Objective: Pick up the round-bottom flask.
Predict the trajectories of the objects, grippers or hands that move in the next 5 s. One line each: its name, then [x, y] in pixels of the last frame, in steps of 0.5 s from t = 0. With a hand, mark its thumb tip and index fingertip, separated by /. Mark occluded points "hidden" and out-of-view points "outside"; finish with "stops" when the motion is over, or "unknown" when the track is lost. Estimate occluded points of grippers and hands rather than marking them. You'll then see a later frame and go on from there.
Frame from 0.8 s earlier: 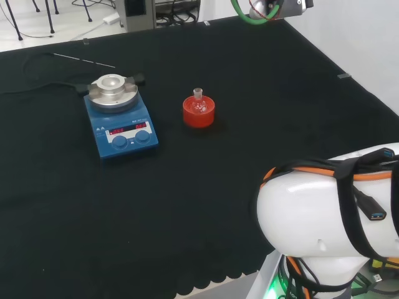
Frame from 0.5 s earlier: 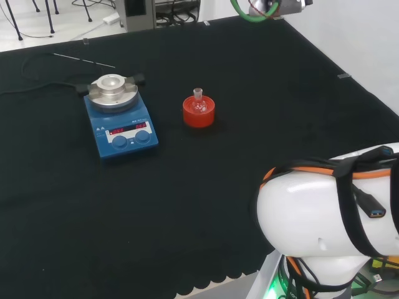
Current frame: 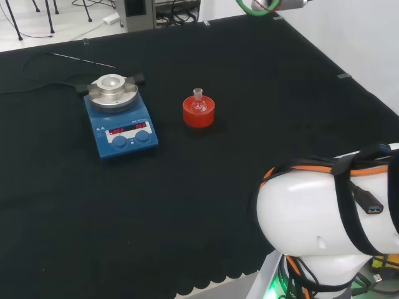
robot hand: outside outside outside [204, 34]/[217, 13] [209, 34]/[221, 10] [213, 38]/[224, 12] [210, 56]/[220, 33] [207, 74]/[215, 55] [204, 87]/[211, 70] [200, 93]/[207, 77] [197, 97]/[203, 81]

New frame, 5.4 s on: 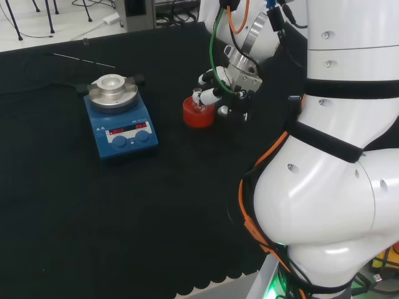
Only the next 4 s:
small glass round-bottom flask: [199, 103] [199, 103] [199, 103] [199, 102] [199, 101] [199, 99] [199, 97] [200, 91] [200, 83]
robot hand: [195, 97]/[201, 81] [194, 98]/[199, 83] [191, 100]/[196, 89] [192, 99]/[196, 91] [192, 98]/[196, 90] [192, 97]/[195, 90] [191, 95]/[195, 88] [192, 90]/[196, 82] [193, 80]/[196, 72]

